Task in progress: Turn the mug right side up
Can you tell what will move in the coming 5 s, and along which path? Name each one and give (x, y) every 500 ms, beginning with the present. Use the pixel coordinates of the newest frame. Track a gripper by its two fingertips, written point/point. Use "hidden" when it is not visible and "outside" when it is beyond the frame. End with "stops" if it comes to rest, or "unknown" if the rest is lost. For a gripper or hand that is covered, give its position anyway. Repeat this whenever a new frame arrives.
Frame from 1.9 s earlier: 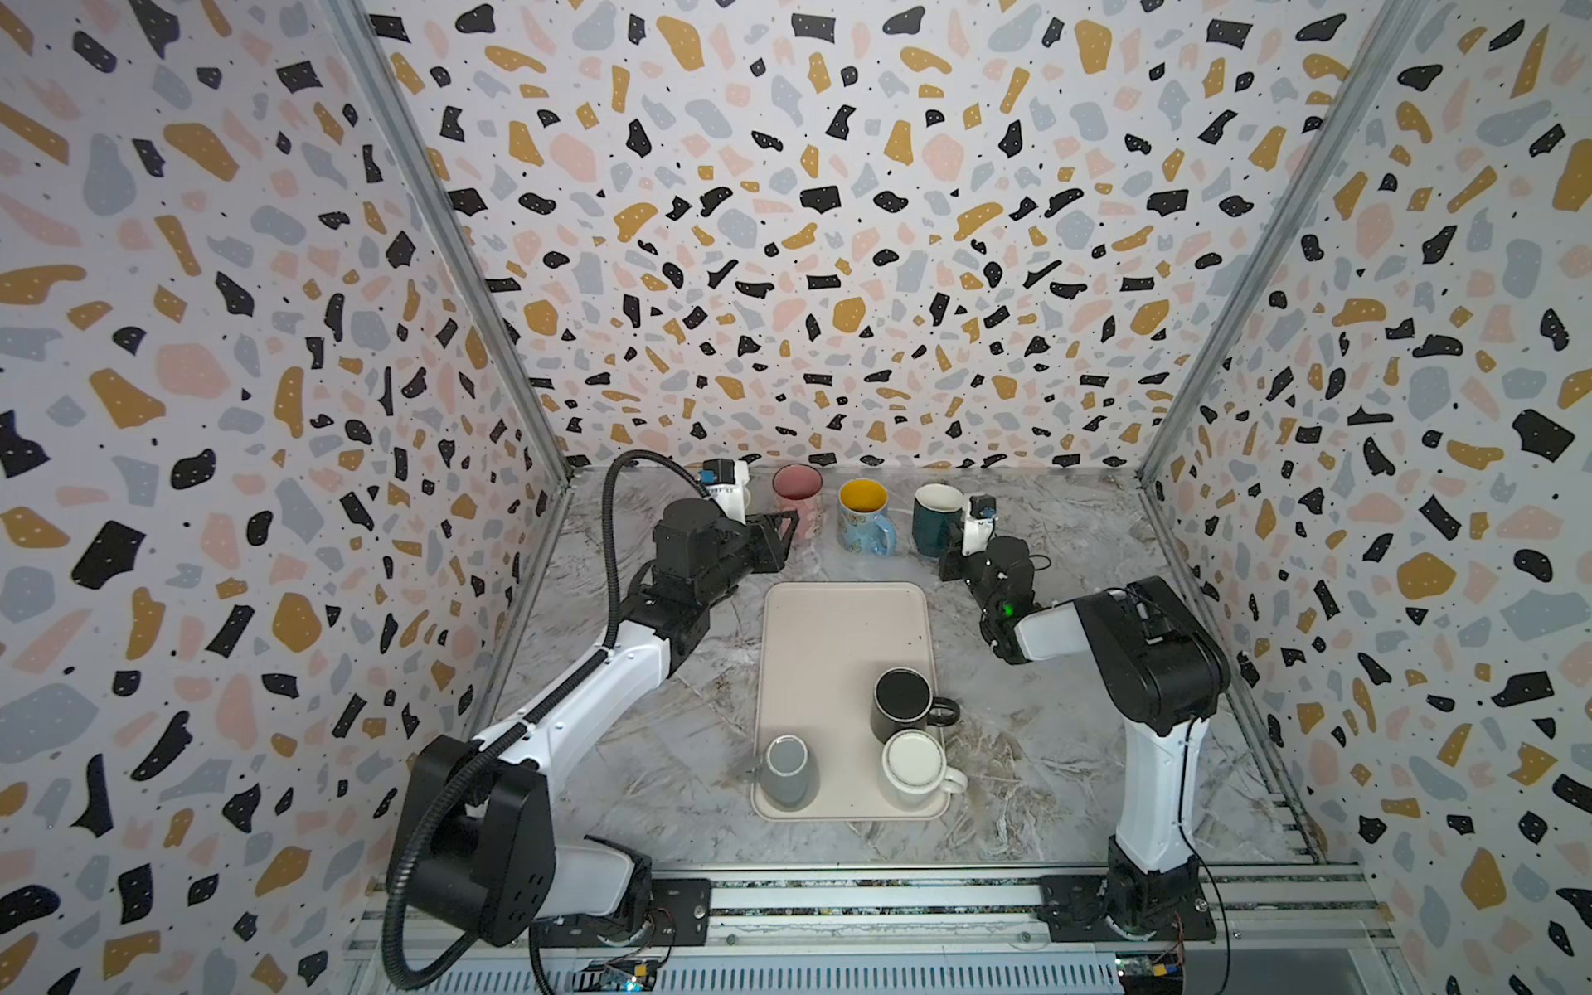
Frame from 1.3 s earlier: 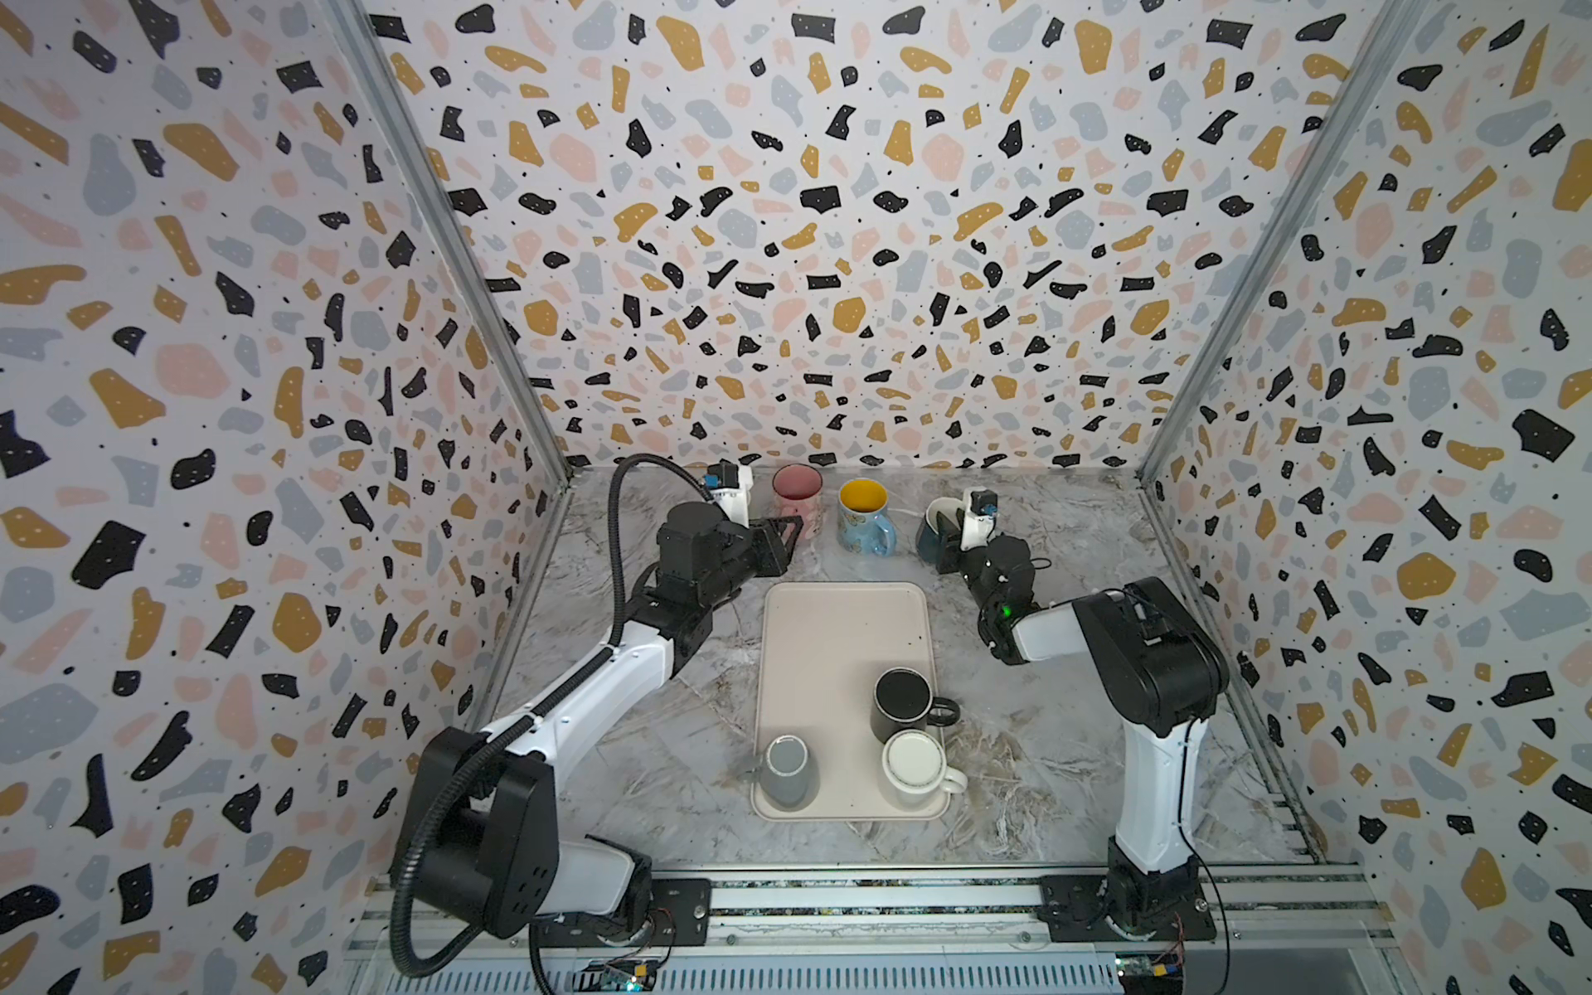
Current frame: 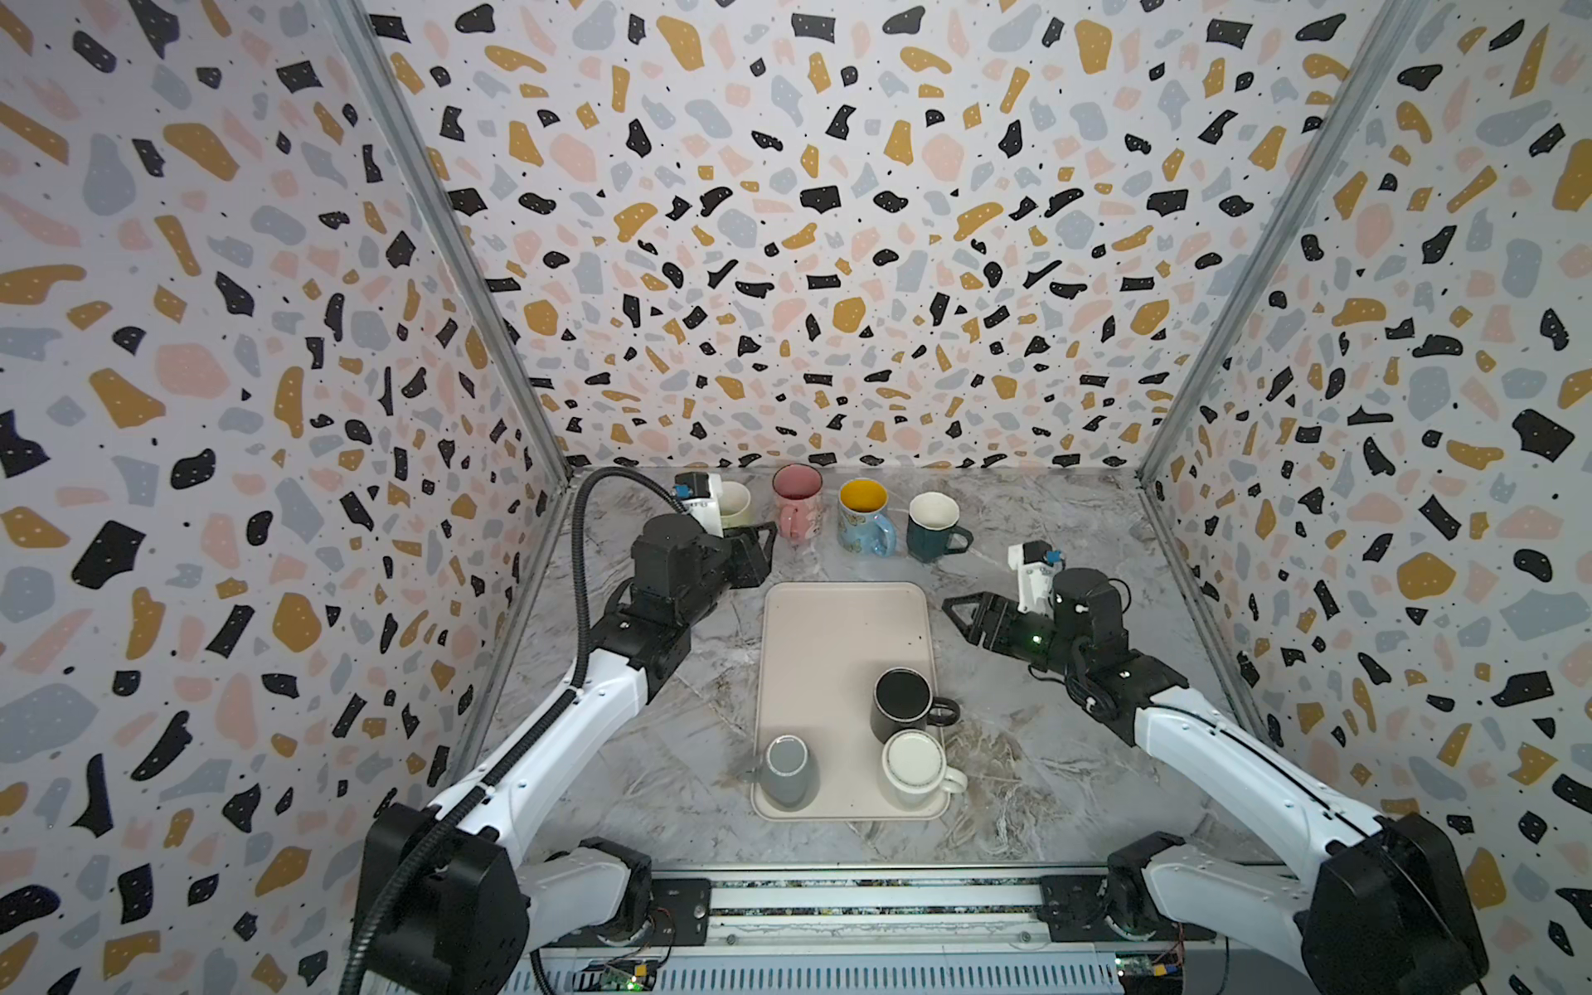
black mug: (905, 704) (905, 704) (905, 704) (900, 700) (896, 692) (895, 688) (895, 685) (893, 665) (885, 646) (872, 639) (869, 626)
left gripper: (776, 525)/(766, 567) (775, 522)/(766, 565) (771, 522)/(764, 567) (769, 524)/(764, 569) (769, 527)/(764, 571) (769, 529)/(764, 573) (769, 530)/(764, 575) (769, 531)/(764, 576) (772, 534)/(767, 579) (792, 530)/(779, 572) (811, 557)/(786, 594)
right gripper: (943, 602)/(965, 639) (941, 677)/(971, 711) (935, 688)/(955, 726) (921, 669)/(943, 708) (911, 649)/(939, 691) (904, 641)/(937, 680) (900, 638)/(935, 675) (895, 619)/(922, 653) (877, 602)/(899, 633) (853, 611)/(873, 644) (840, 624)/(862, 651)

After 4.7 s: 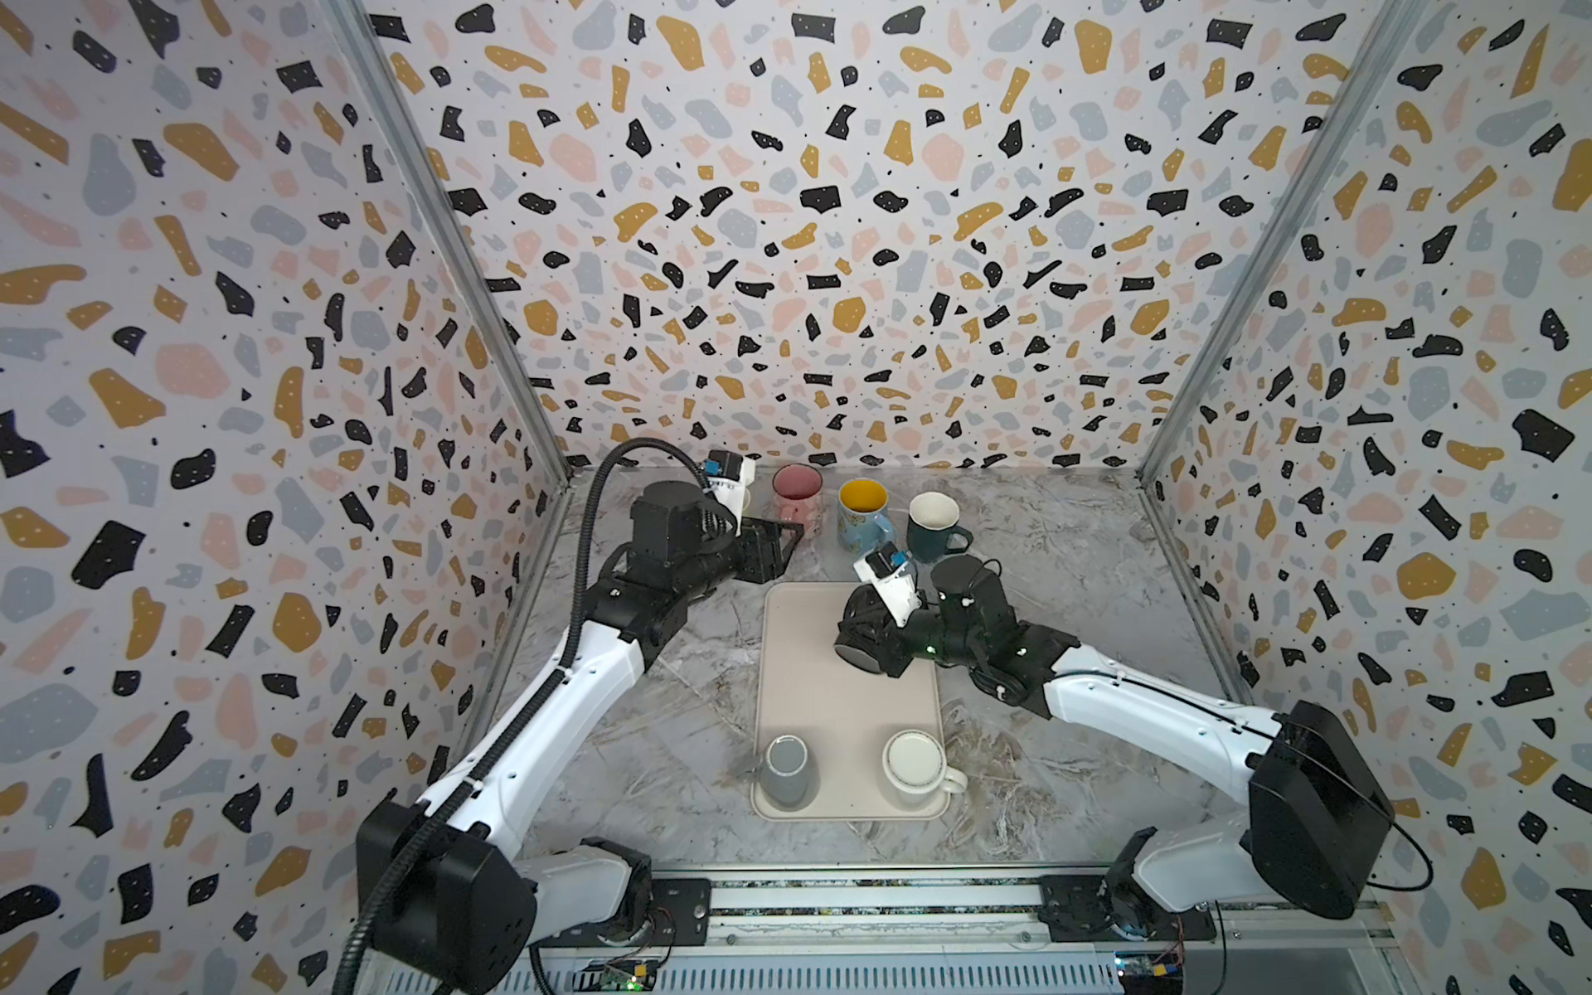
black mug: (866, 637) (871, 619) (863, 617) (860, 617) (857, 617) (856, 617) (855, 615) (851, 604) (791, 570) (751, 577) (724, 577)
left gripper: (803, 527)/(786, 567) (816, 577)/(786, 612) (841, 597)/(816, 634) (843, 599)/(821, 633) (842, 601)/(824, 631) (841, 604)/(826, 630) (840, 602)/(825, 628) (838, 592)/(823, 619) (779, 562)/(774, 580) (744, 587)/(751, 599) (719, 597)/(734, 602)
right gripper: (843, 619)/(861, 654) (838, 627)/(863, 649) (831, 632)/(856, 657) (827, 632)/(852, 657) (825, 632)/(850, 657) (824, 632)/(849, 657) (824, 631)/(849, 655) (826, 624)/(853, 649) (853, 622)/(888, 609) (868, 622)/(900, 607) (873, 614)/(905, 602)

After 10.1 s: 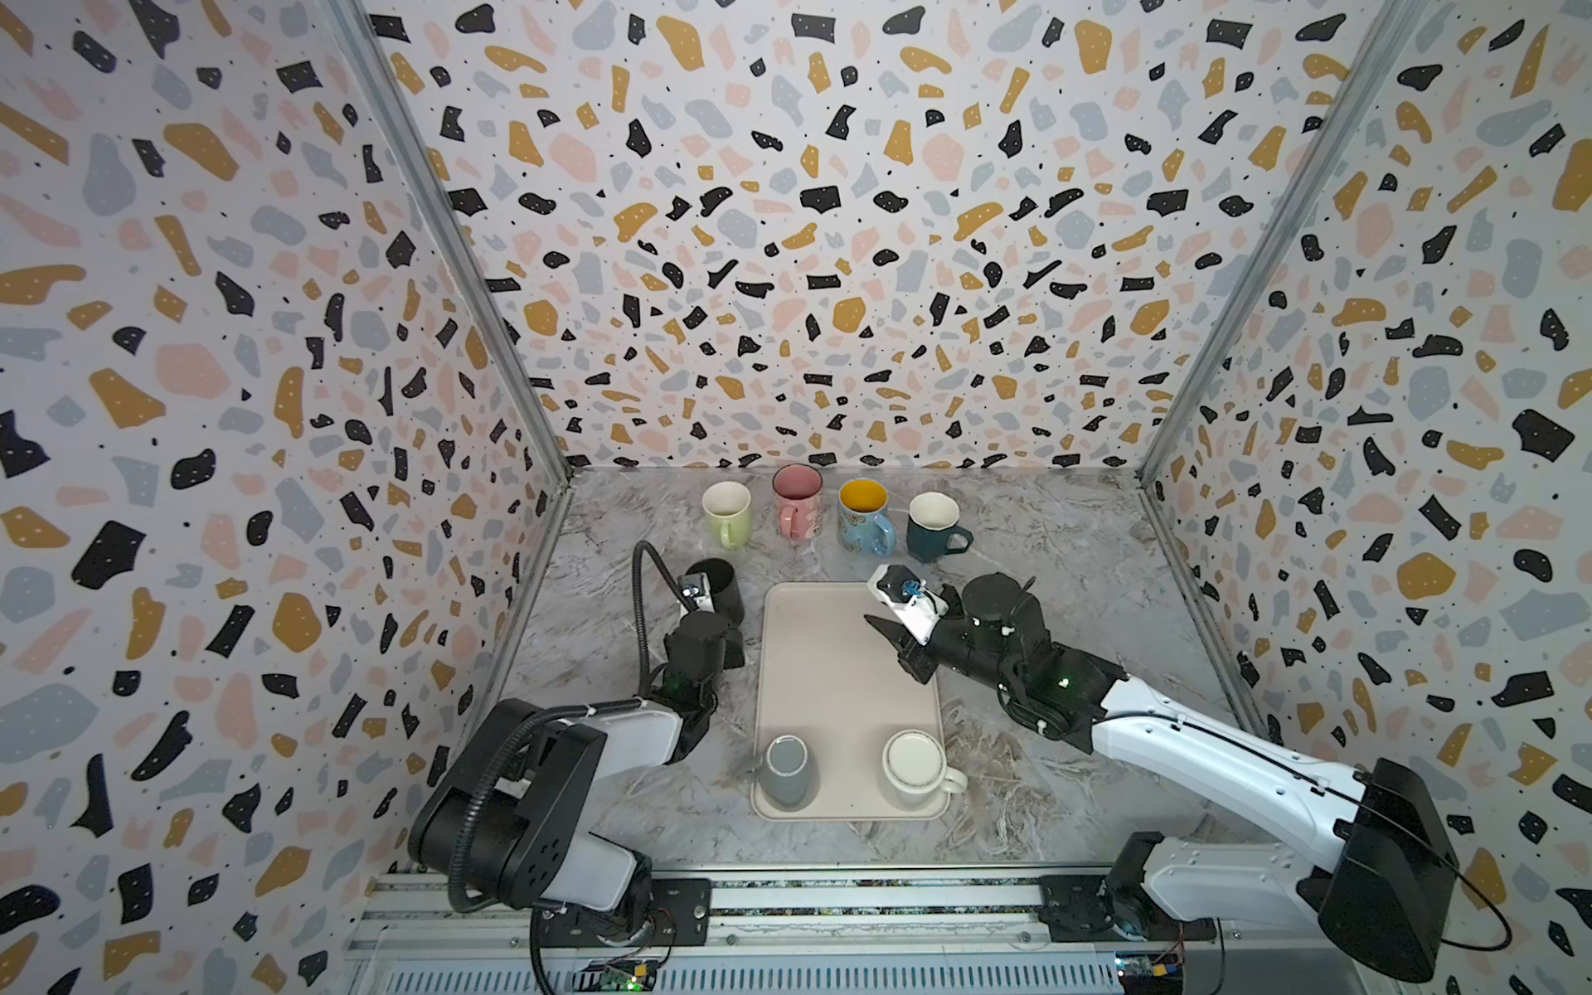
left gripper: (706, 624)/(724, 627) (701, 627)/(734, 632) (689, 614)/(731, 619) (694, 555)/(719, 607) (708, 532)/(725, 592) (716, 534)/(729, 593) (719, 537)/(731, 595) stops
right gripper: (863, 617)/(900, 599) (863, 617)/(900, 599) (863, 622)/(898, 604) (871, 622)/(900, 657) (929, 691)/(961, 729) (951, 725)/(985, 767) (948, 744)/(977, 786) (948, 753)/(971, 795) (957, 727)/(973, 769) stops

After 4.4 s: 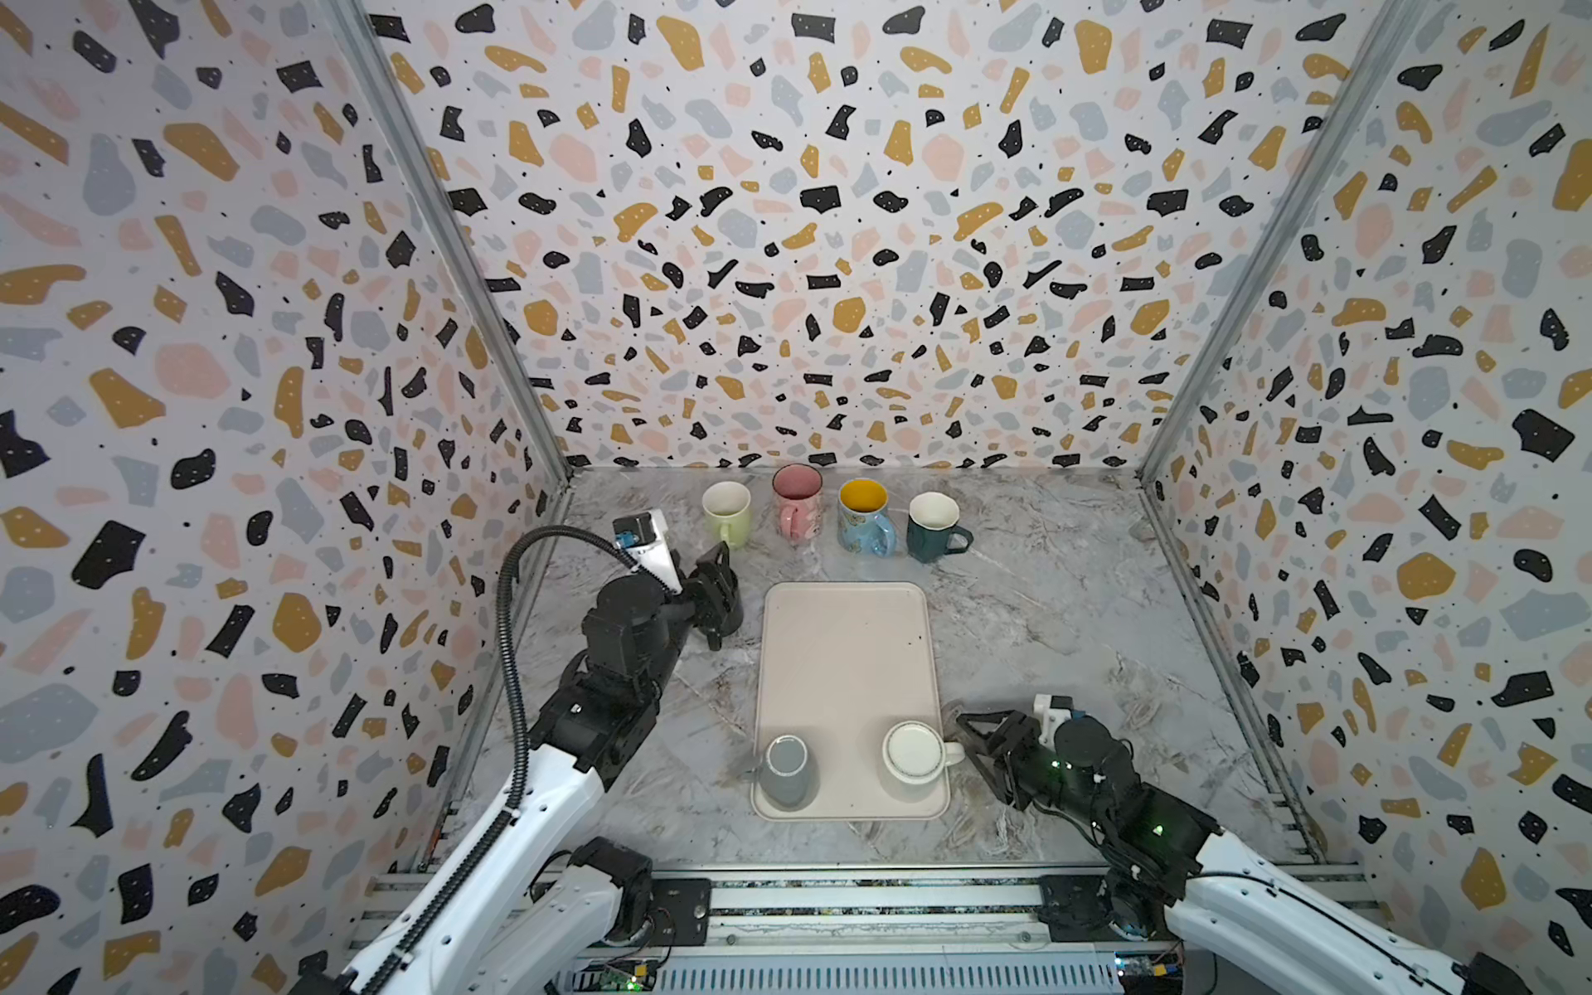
white mug: (915, 759) (914, 757) (913, 756) (913, 754) (913, 751) (913, 747) (908, 739) (903, 725) (906, 713) (901, 705) (882, 692)
left gripper: (721, 545)/(731, 599) (721, 546)/(731, 601) (721, 547)/(731, 602) (721, 547)/(731, 602) (721, 547)/(731, 602) (721, 547)/(731, 602) (721, 547)/(731, 602) (721, 550)/(731, 602) (722, 550)/(732, 604) (724, 552)/(734, 604) (754, 558)/(746, 612)
right gripper: (955, 719)/(975, 761) (951, 718)/(969, 759) (948, 716)/(963, 756) (940, 714)/(957, 754) (935, 709)/(953, 749) (931, 704)/(950, 744) (921, 699)/(946, 737) (911, 683)/(936, 722) (906, 671)/(933, 709) (894, 663)/(922, 698) (866, 660)/(893, 691)

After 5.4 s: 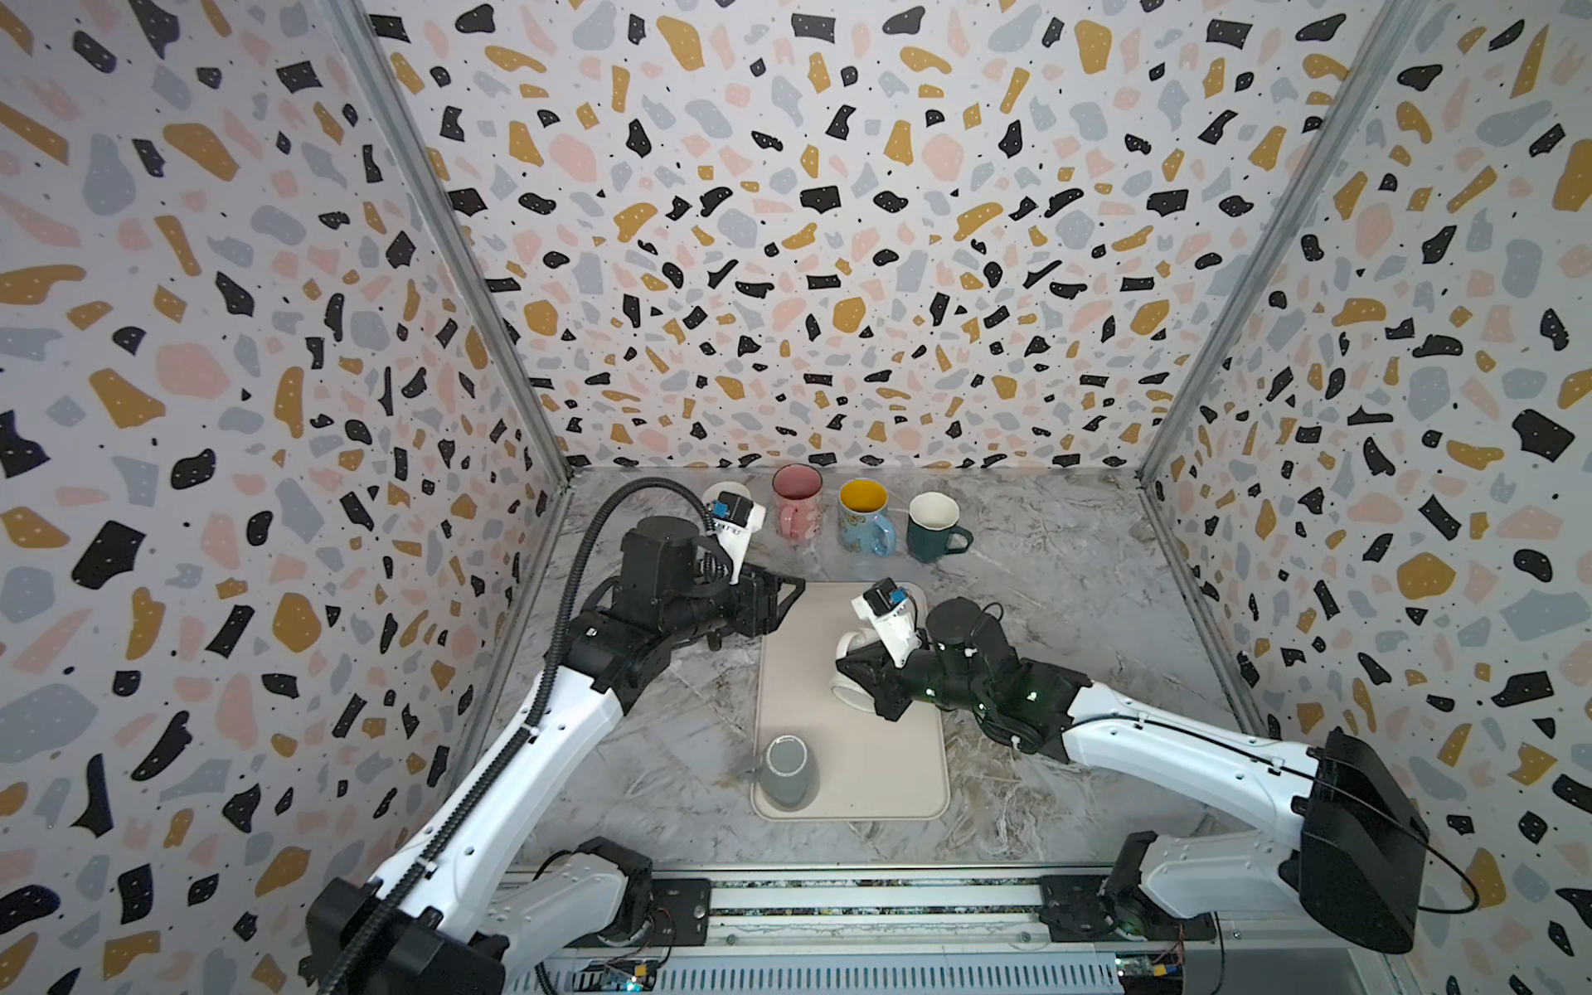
white mug: (866, 672) (856, 657) (856, 657) (856, 657) (856, 655) (856, 654) (856, 654) (851, 646) (821, 615) (758, 560) (719, 532)
left gripper: (806, 582)/(776, 624) (833, 634)/(806, 669) (838, 634)/(811, 669) (846, 637)/(821, 672) (846, 639)/(825, 667) (846, 641)/(829, 665) (846, 642)/(831, 664) (842, 636)/(828, 659) (811, 610)/(803, 633) (743, 560)/(746, 580) (699, 535)/(706, 552)
right gripper: (836, 662)/(866, 689) (831, 674)/(861, 664) (831, 674)/(861, 664) (828, 672)/(861, 662) (828, 670)/(861, 660) (828, 667)/(861, 658) (828, 667)/(862, 655) (826, 665)/(866, 649) (829, 663)/(870, 641) stops

